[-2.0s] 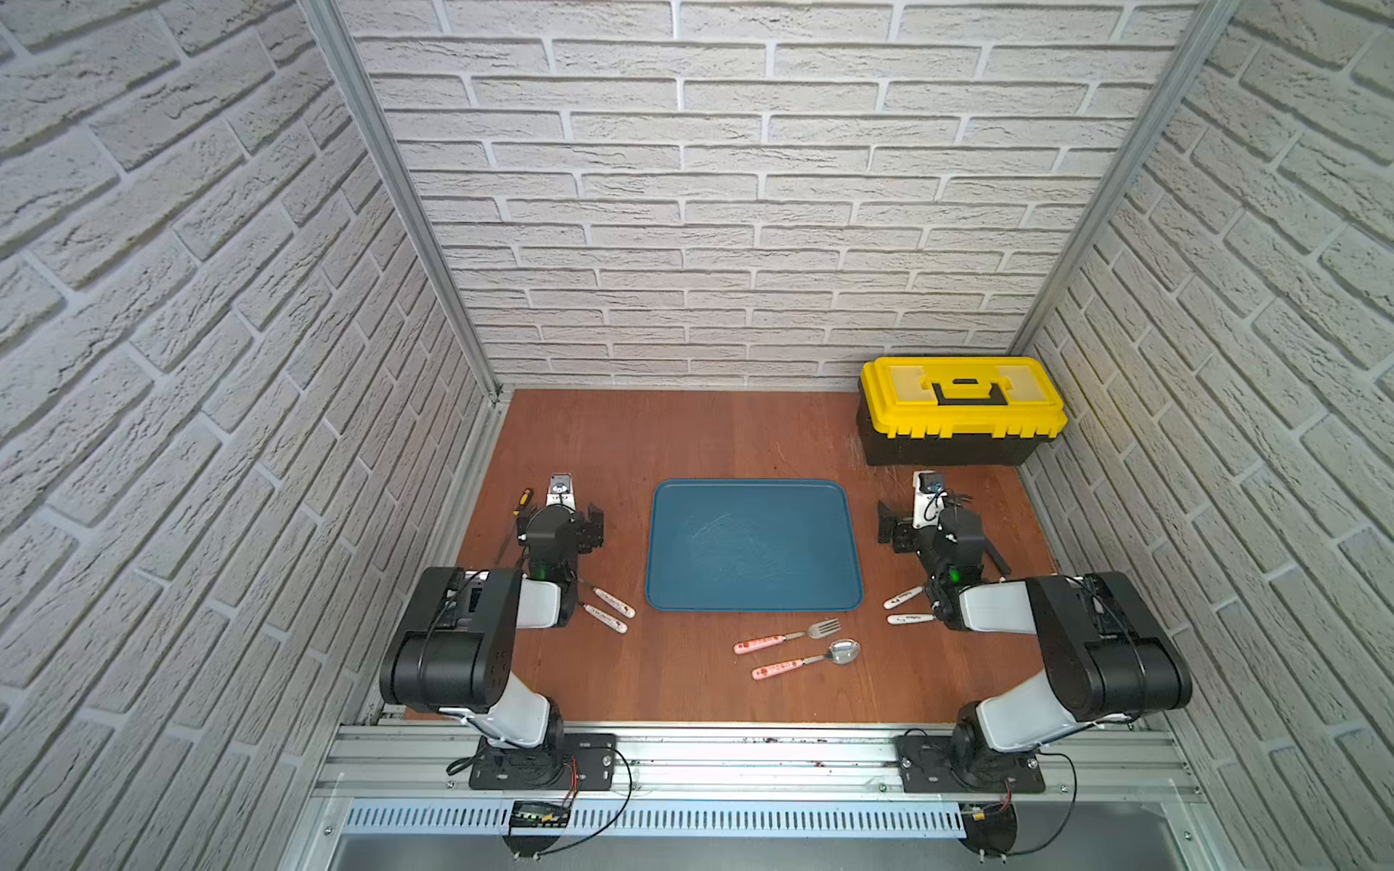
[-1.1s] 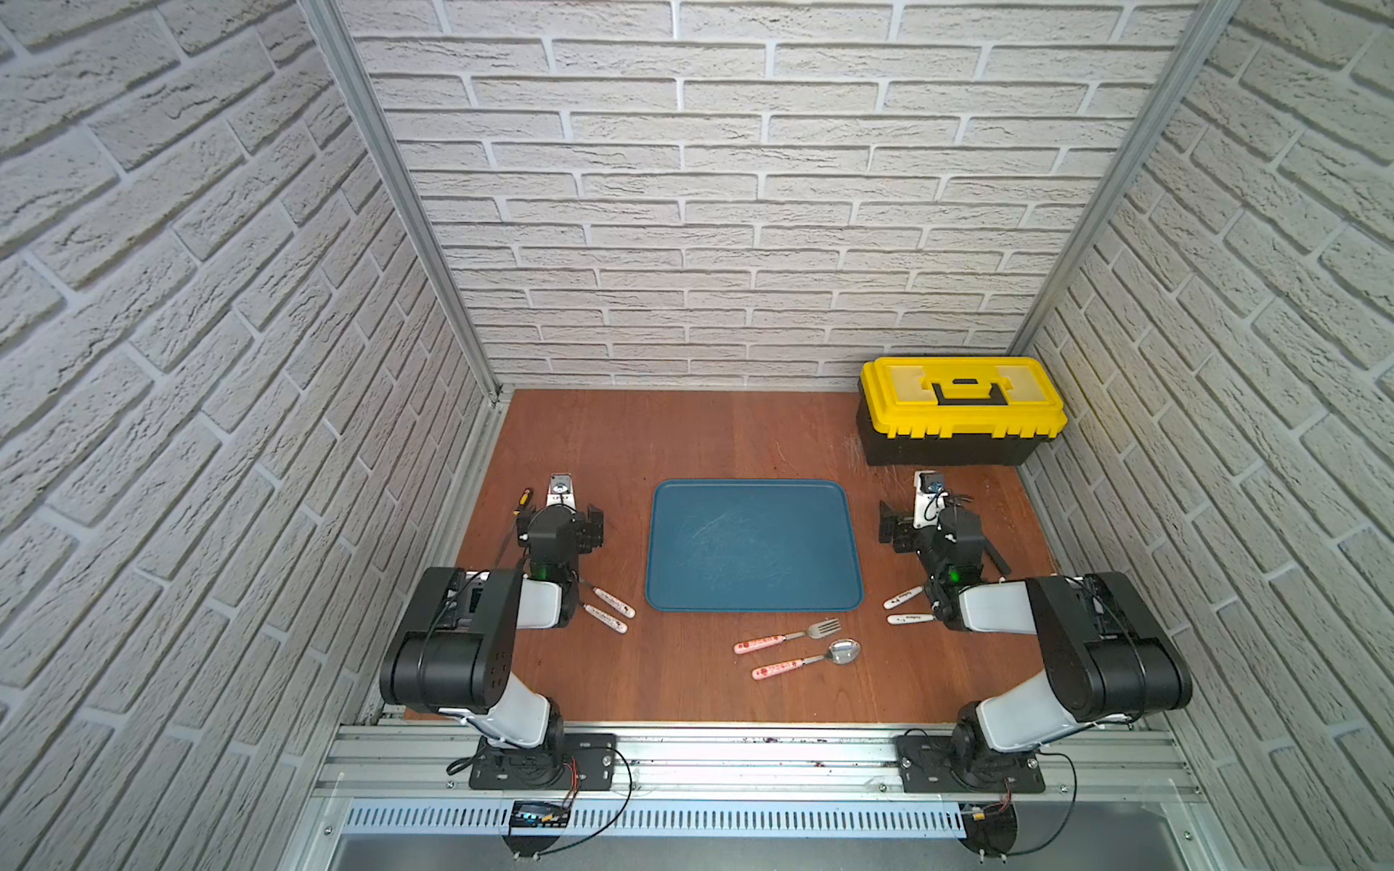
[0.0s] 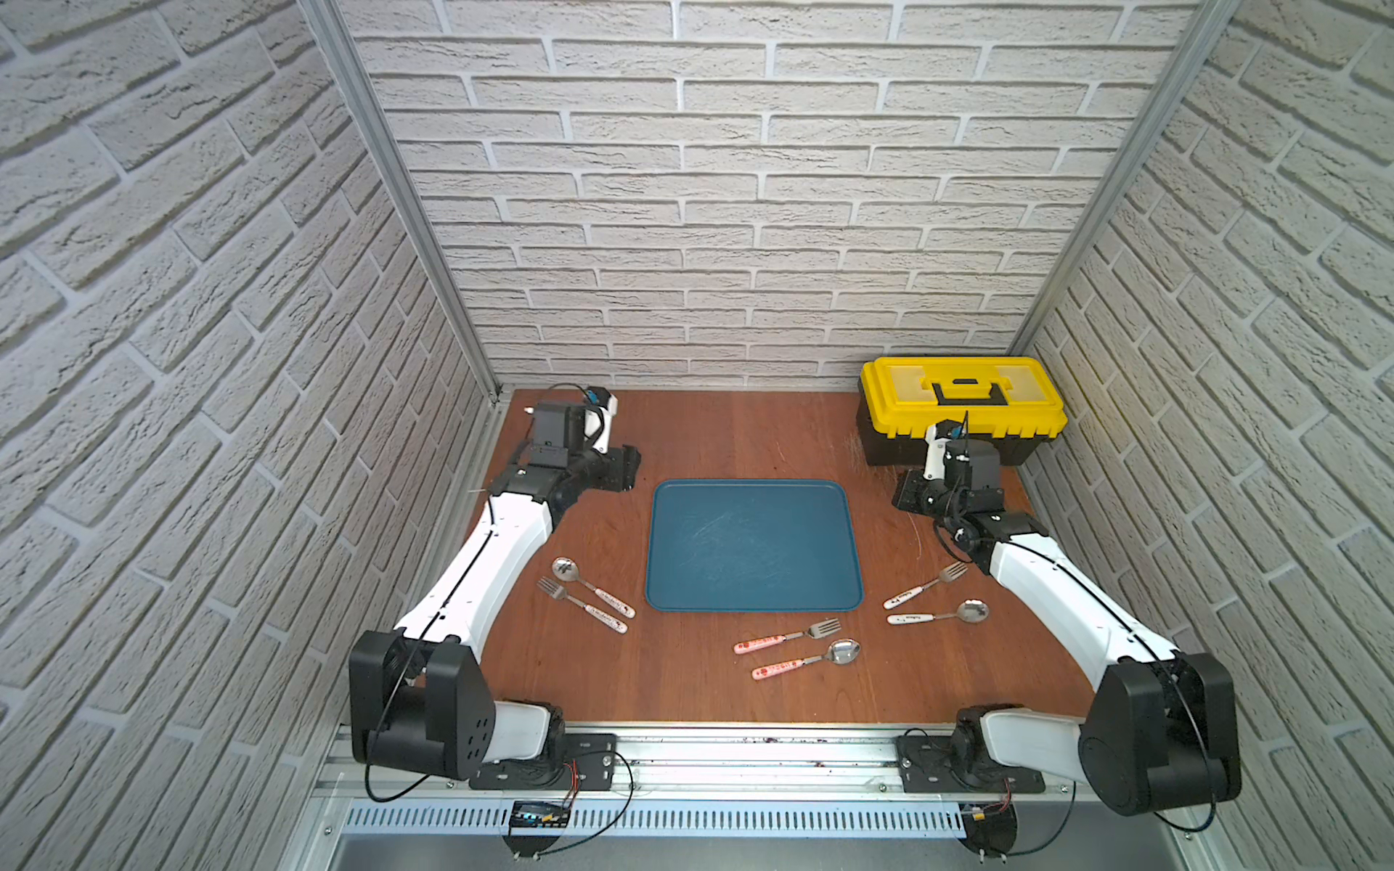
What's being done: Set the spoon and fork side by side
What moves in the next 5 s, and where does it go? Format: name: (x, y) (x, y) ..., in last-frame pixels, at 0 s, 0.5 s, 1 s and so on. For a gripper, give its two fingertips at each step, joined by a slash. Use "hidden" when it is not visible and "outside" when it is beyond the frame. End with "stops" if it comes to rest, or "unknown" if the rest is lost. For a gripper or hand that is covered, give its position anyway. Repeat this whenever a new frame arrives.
robot's left gripper: (604, 453)/(640, 459) (752, 542)/(753, 543) (755, 602)/(763, 620) (748, 626)/(757, 643) (750, 639)/(756, 653) (748, 645)/(752, 656) (745, 642)/(751, 658) (746, 647)/(750, 656) (749, 654)/(752, 662) (746, 644)/(749, 653) (736, 591)/(741, 599)
robot's right gripper: (899, 477)/(900, 478) (899, 496)/(904, 497) (900, 505)/(905, 506) stops

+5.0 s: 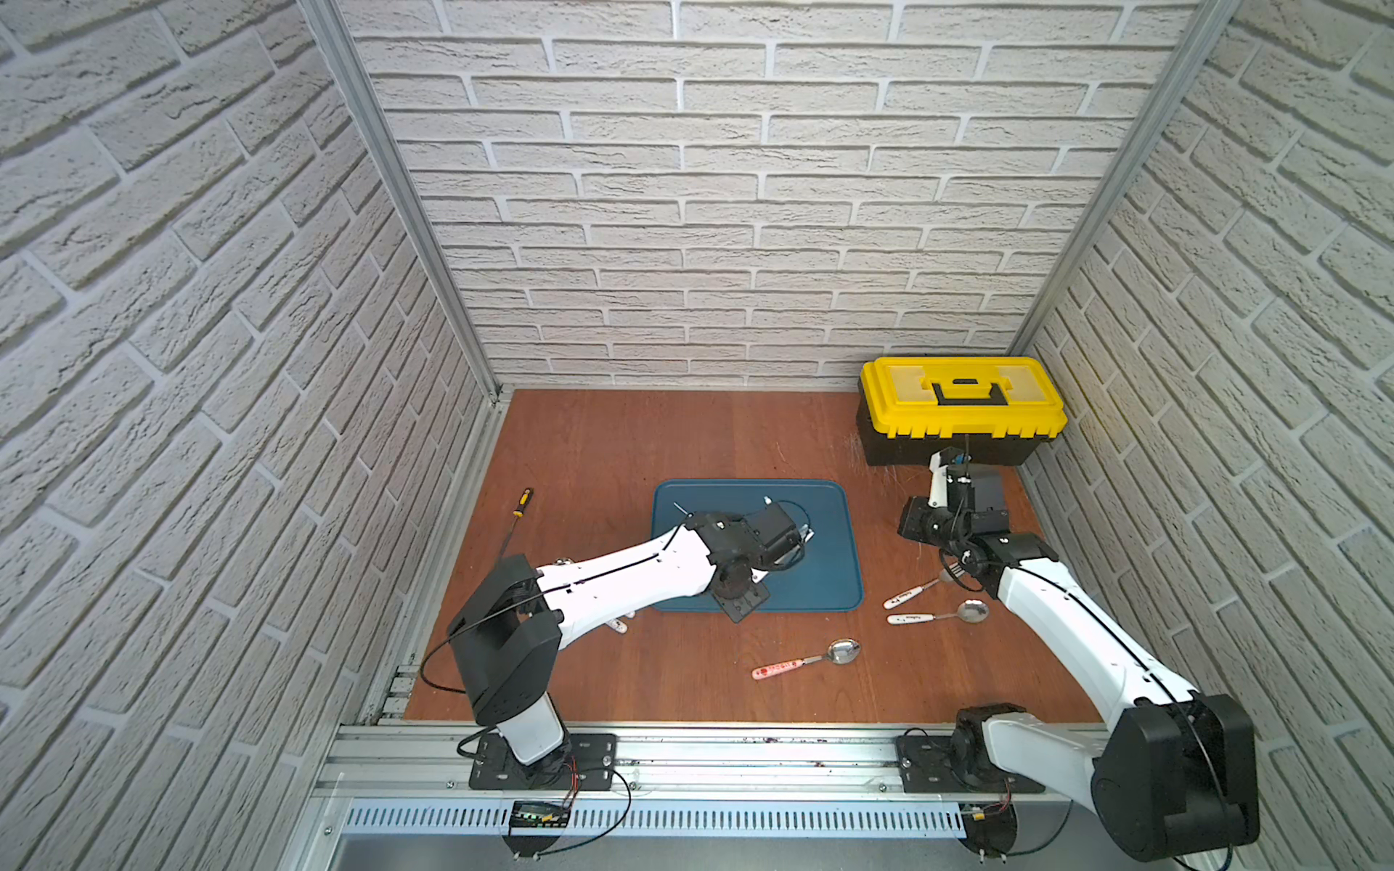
robot's left gripper: (730, 587)/(736, 594) (677, 578)/(686, 580) (677, 584)/(686, 585) (675, 581)/(684, 581) (674, 584)/(682, 584) (667, 588)/(685, 587) (660, 575)/(686, 575) (744, 571)/(753, 581) (773, 634)/(782, 662) (773, 654)/(780, 688) (767, 659)/(773, 689)
robot's right gripper: (903, 509)/(906, 510) (903, 508)/(905, 508) (902, 510)/(905, 511) (902, 510)/(905, 511) (902, 510)/(905, 511) (901, 510)/(905, 511) (900, 510)/(906, 511) (905, 508)/(922, 513) (913, 510)/(933, 516) (937, 512)/(958, 521) (940, 513)/(961, 523)

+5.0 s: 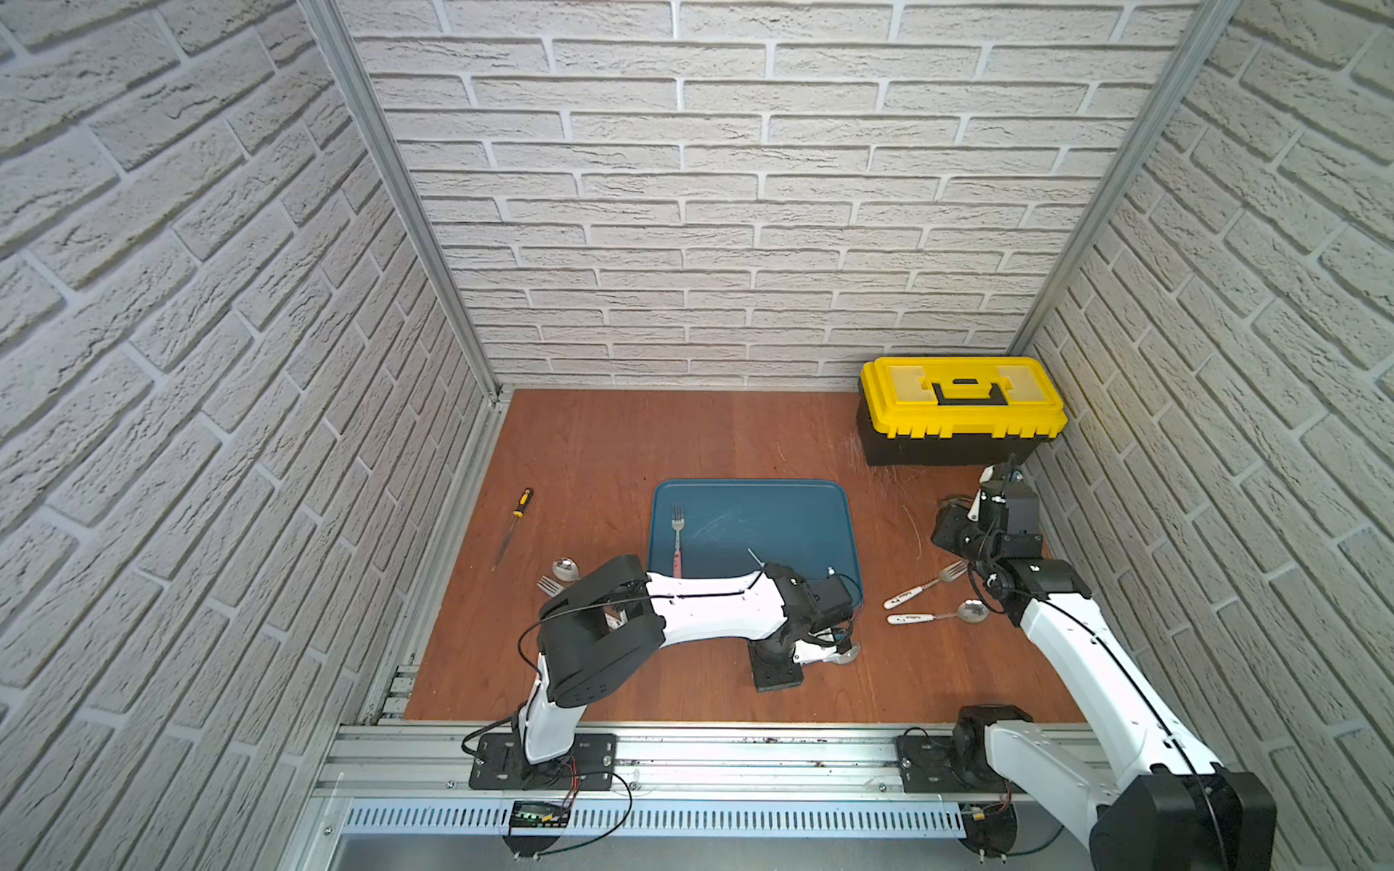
pink-handled spoon: (808, 660) (807, 659) (804, 642) (802, 616) (721, 542) (710, 547) stops
robot's left gripper: (767, 659)/(774, 689) (766, 664)/(770, 679) (767, 665)/(769, 674) (759, 624)/(763, 634) (706, 571)/(715, 574) (701, 581)/(710, 581) (699, 581)/(708, 581) (695, 587)/(704, 587) (695, 583)/(704, 582) stops

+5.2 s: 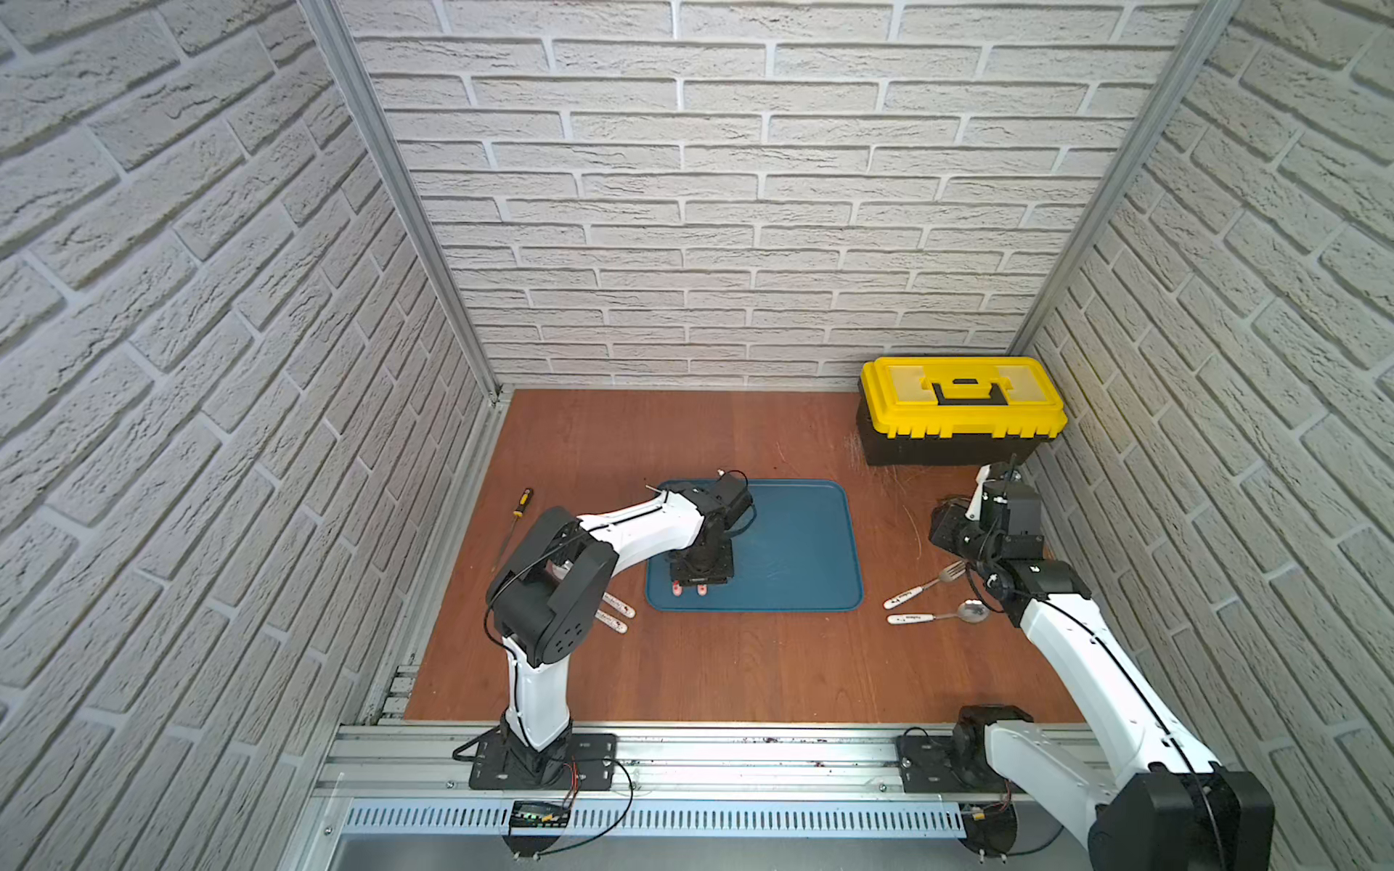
robot's left gripper: (696, 583)/(714, 581) (686, 568)/(712, 568) (570, 536)/(597, 523) (523, 572)/(549, 551) (477, 581)/(503, 551) (480, 585)/(506, 553) stops
robot's right gripper: (934, 512)/(953, 520) (932, 511)/(951, 520) (841, 516)/(858, 516) (659, 595)/(673, 578) (613, 624)/(625, 604) (605, 639)/(615, 619) (611, 639)/(619, 623) (609, 633)/(616, 619) (612, 630)/(616, 622) (617, 635)/(621, 627) (629, 630)/(634, 623)

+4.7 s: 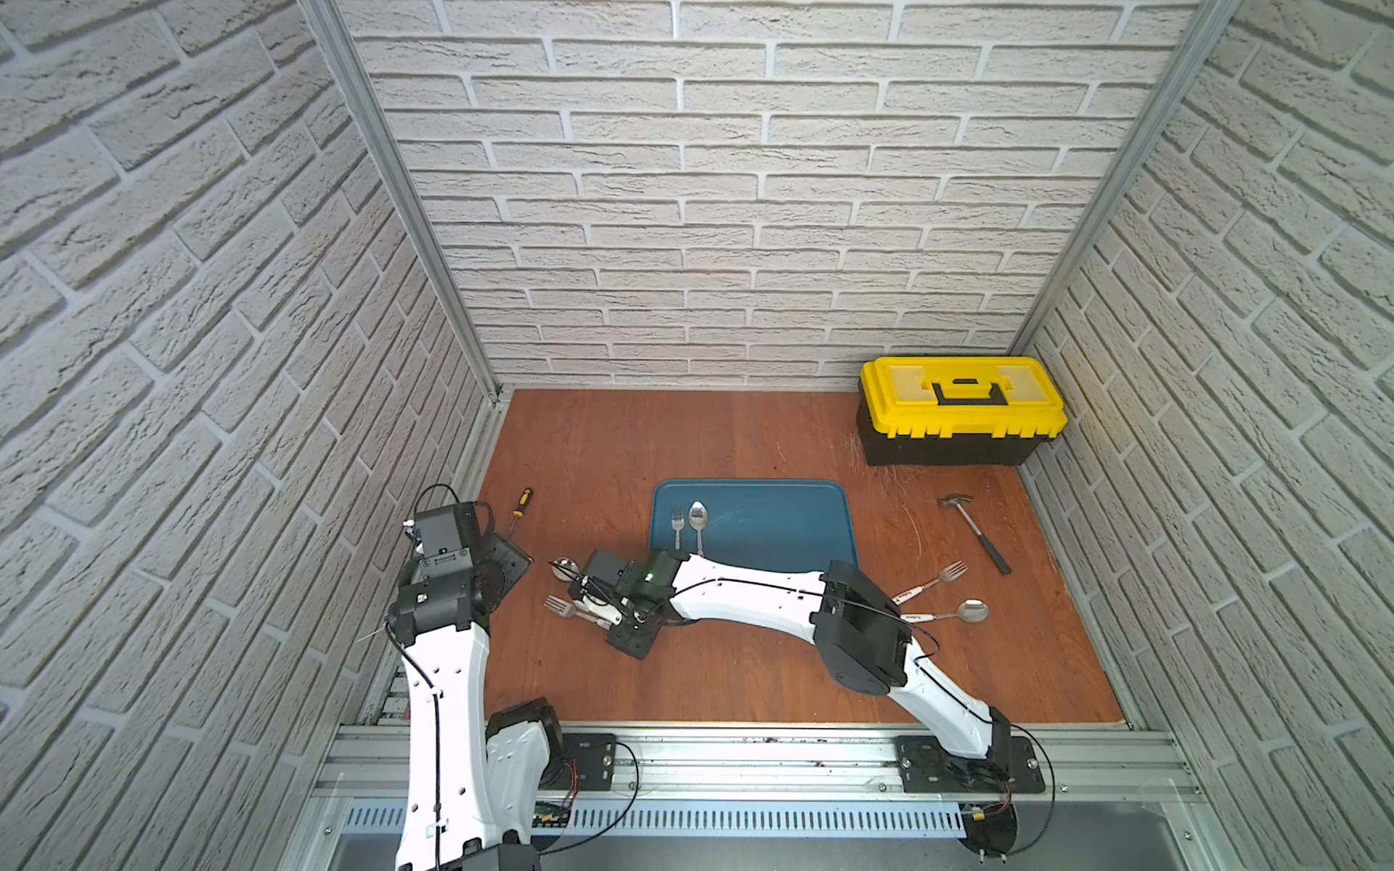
cream-handled fork: (595, 618) (599, 603) hidden (764, 536) (746, 550) stops
robot's right gripper: (627, 639)/(632, 631) (644, 619)/(650, 612) (755, 553)/(763, 549) (757, 566)/(765, 565) (740, 584)/(748, 584) stops

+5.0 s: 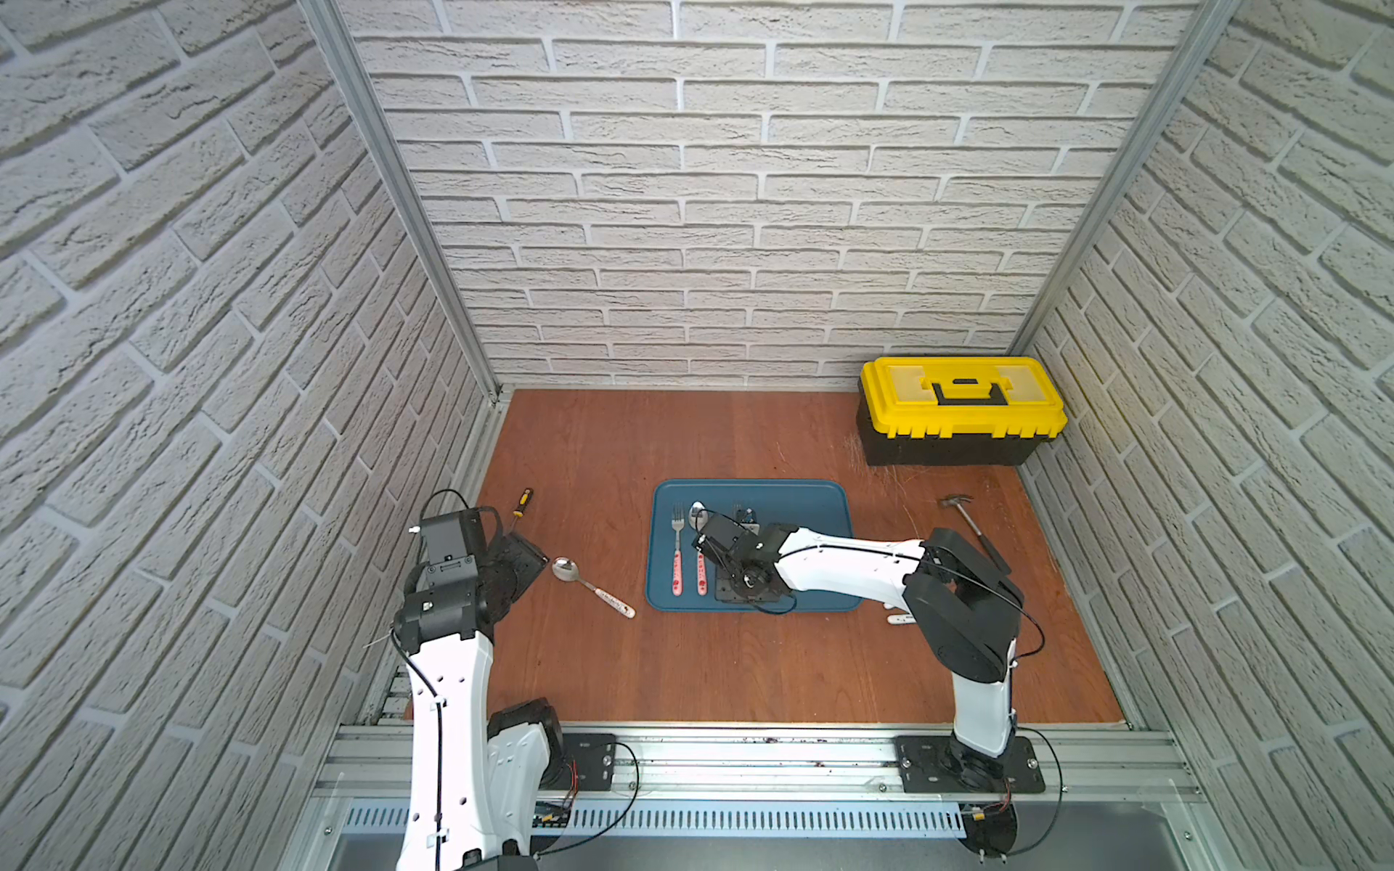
robot's right gripper: (733, 587)/(742, 587) (728, 586)/(743, 586) (715, 574)/(737, 572) (619, 597)/(637, 581) (609, 614)/(626, 592) (608, 616)/(624, 594) (613, 615)/(624, 599) (623, 603)/(625, 601) stops

